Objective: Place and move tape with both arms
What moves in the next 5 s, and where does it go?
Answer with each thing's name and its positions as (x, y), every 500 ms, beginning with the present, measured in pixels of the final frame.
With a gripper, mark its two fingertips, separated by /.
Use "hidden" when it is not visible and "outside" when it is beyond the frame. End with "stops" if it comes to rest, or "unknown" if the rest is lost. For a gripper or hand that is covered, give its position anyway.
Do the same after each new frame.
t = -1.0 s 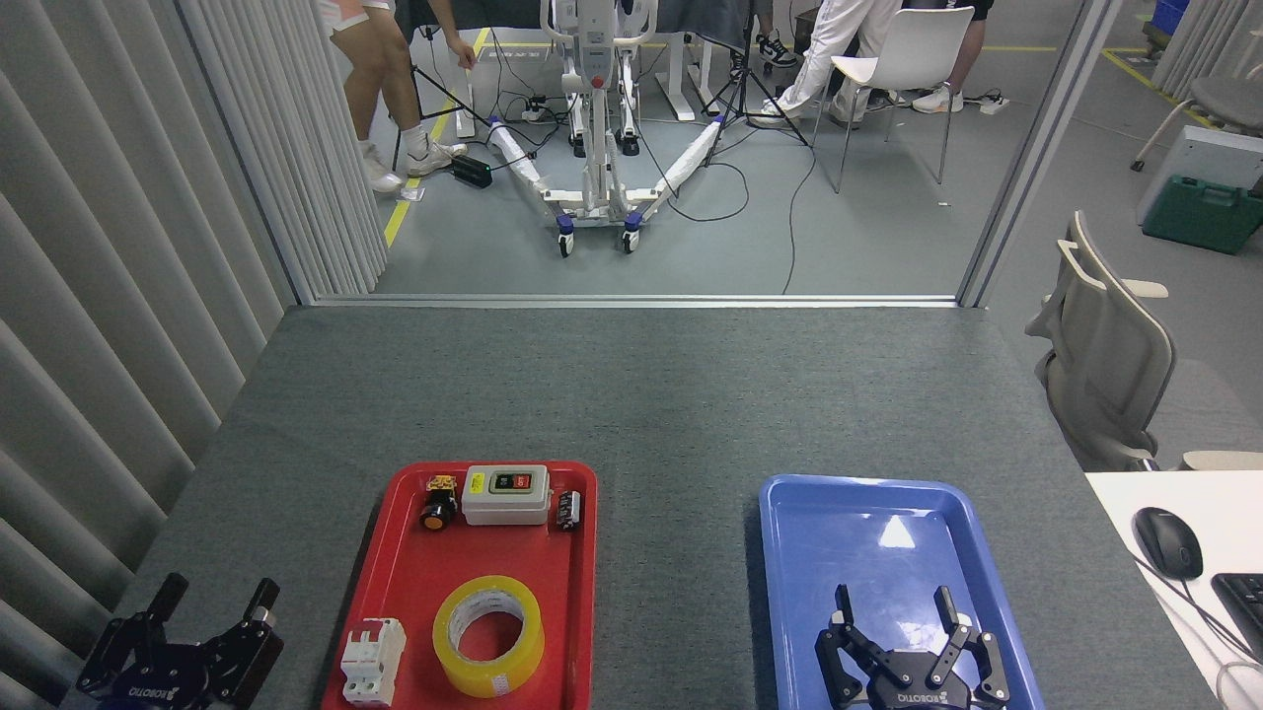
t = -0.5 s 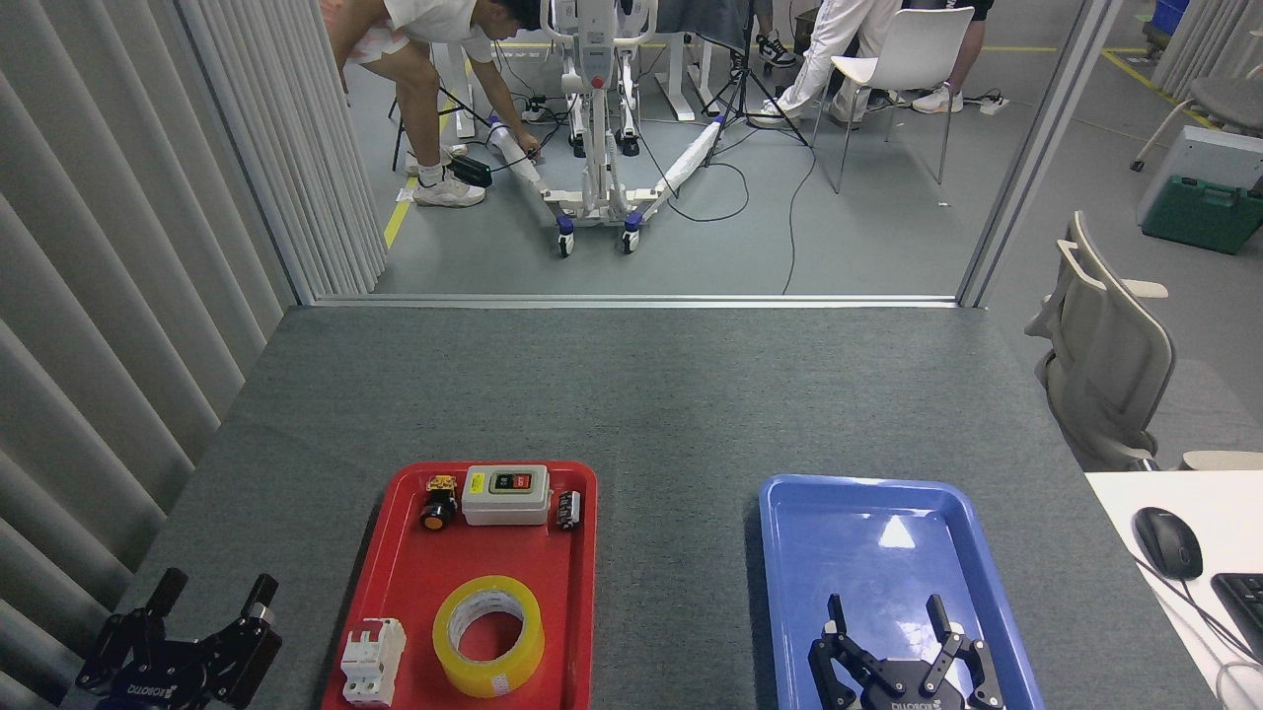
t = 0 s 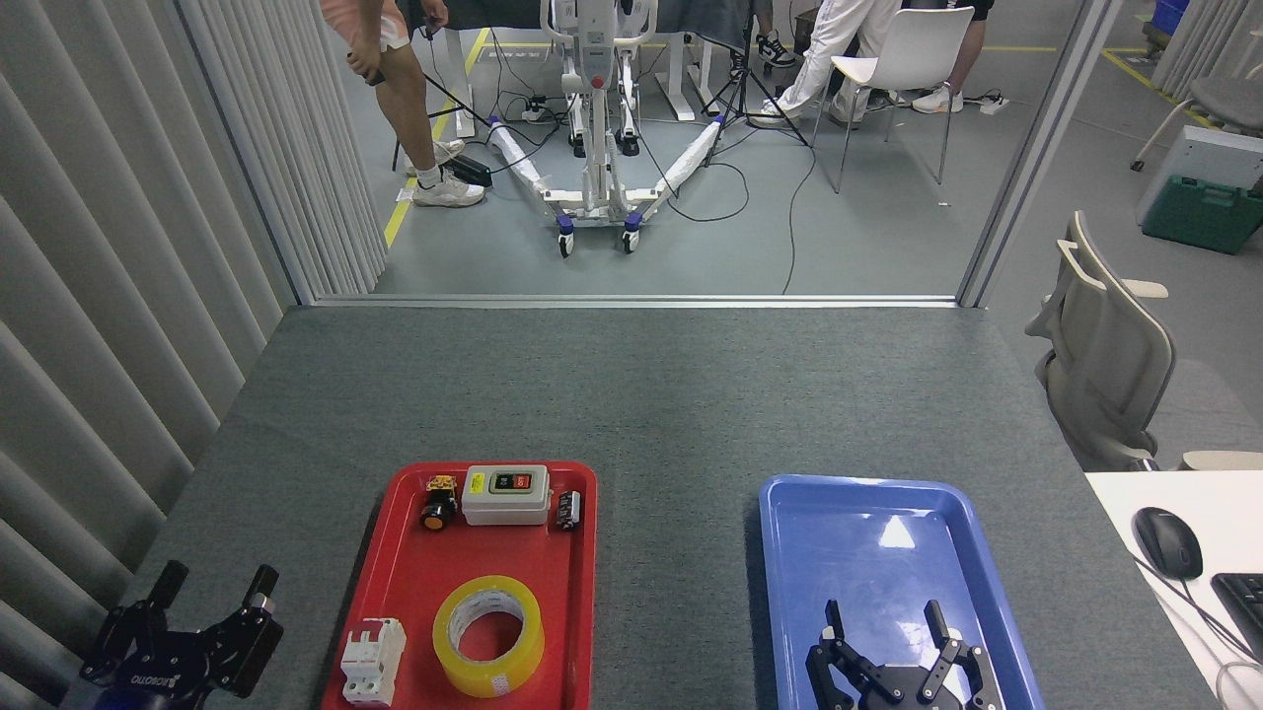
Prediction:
yellow tape roll: (487, 635) (487, 635) (487, 635) (487, 635) (487, 635) (487, 635) (487, 635) (490, 639) (519, 647) (653, 564) (740, 582)
robot's left gripper: (181, 559)/(267, 564) (183, 546)/(268, 551) (266, 494)/(342, 519) (364, 472)/(421, 516) (418, 532)/(468, 583) (437, 541)/(489, 589) (438, 578)/(484, 622) (458, 605)/(477, 623) (495, 624)/(495, 624) (652, 531)/(652, 531) (734, 553)/(734, 553)
robot's right gripper: (924, 605)/(831, 606) (931, 605)/(838, 605) (939, 607)/(845, 605) (938, 607)/(844, 605) (941, 602)/(847, 601) (956, 600)/(860, 596) (954, 601)/(858, 596) (956, 601)/(859, 596) (958, 600)/(861, 596) (960, 599)/(865, 599) (929, 626)/(860, 695)

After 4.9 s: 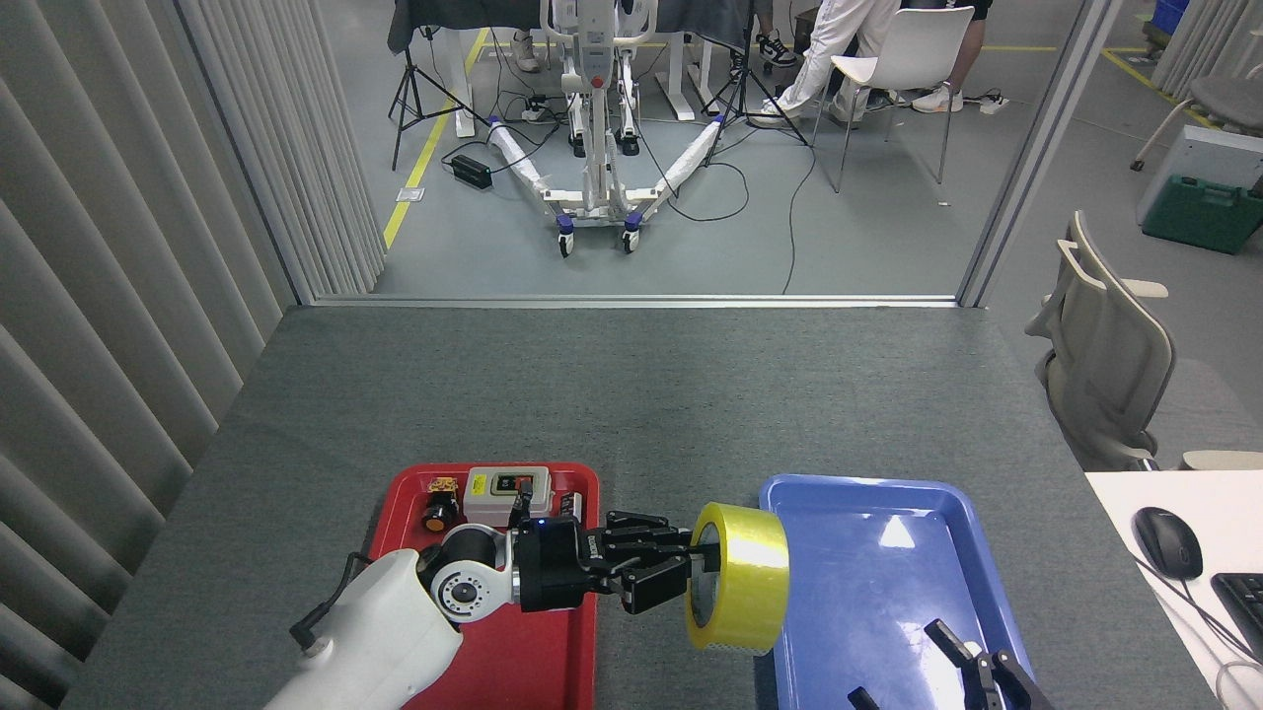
yellow tape roll: (738, 578) (752, 601) (757, 623) (779, 629) (920, 622) (934, 605) (915, 602) (898, 605) stops
robot's left gripper: (729, 551)/(729, 551) (742, 578)/(742, 578) (747, 598)/(747, 598) (733, 593)/(757, 639) (606, 483)/(632, 503) (363, 470)/(426, 493) (333, 461)/(405, 488) (335, 475)/(405, 496) (323, 469)/(394, 493) (299, 465)/(371, 491) (295, 482)/(366, 505)
robot's right gripper: (925, 627)/(854, 692) (855, 629)/outside (770, 649)/outside (778, 672)/(778, 672) (901, 645)/(901, 645) (908, 576)/(904, 576) (925, 605)/(860, 606) (951, 577)/(865, 578) (964, 596)/(873, 592) (968, 581)/(875, 578) (964, 578)/(872, 576)

